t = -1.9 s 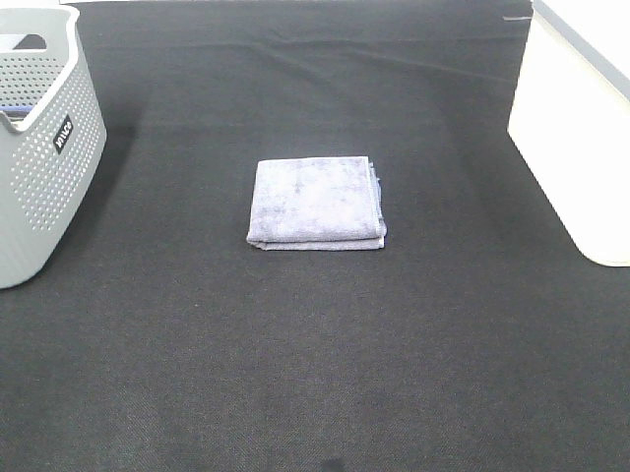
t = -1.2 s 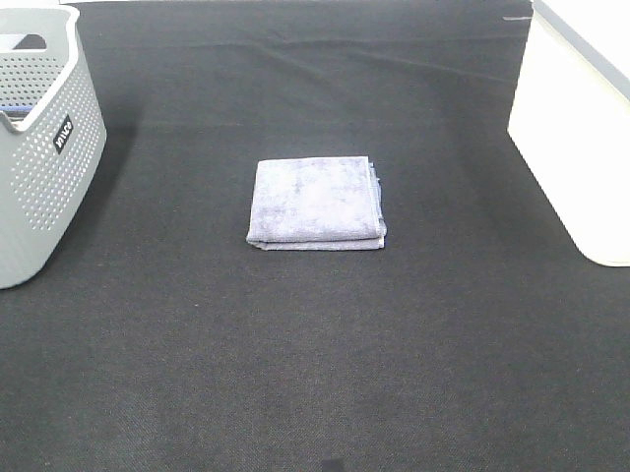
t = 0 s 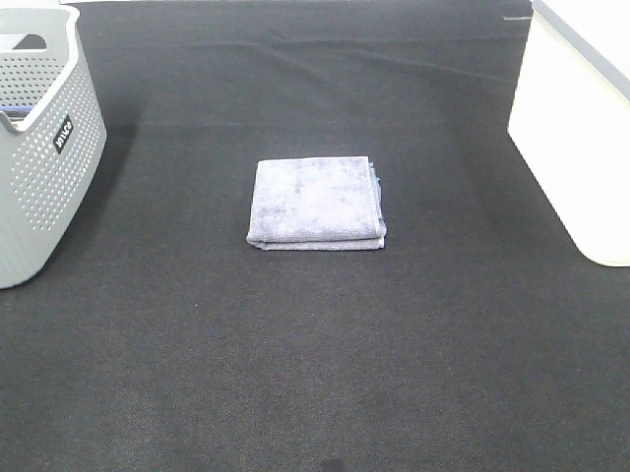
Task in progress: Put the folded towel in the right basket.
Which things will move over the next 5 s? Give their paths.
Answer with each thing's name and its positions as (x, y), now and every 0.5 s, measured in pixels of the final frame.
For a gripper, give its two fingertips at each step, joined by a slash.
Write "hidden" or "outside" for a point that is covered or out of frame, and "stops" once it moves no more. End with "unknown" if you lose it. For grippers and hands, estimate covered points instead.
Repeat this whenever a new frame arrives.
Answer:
black robot gripper: outside outside outside outside outside outside outside (466, 35)/(533, 43) (403, 114)/(461, 127) (351, 179)/(401, 195) (341, 190)/(389, 202)

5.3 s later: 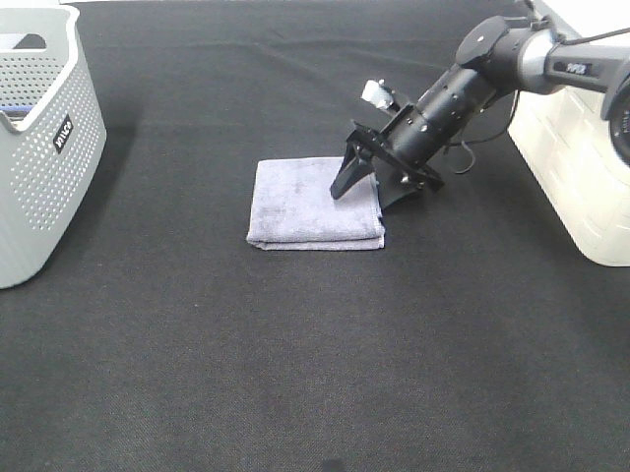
folded lavender towel: (316, 203) (318, 197) (371, 108) (507, 14) (612, 35) hidden hidden hidden hidden hidden hidden
black robot gripper: (335, 197)/(381, 206) (345, 191)/(372, 189) (381, 80)/(398, 81) outside outside outside outside outside outside outside outside

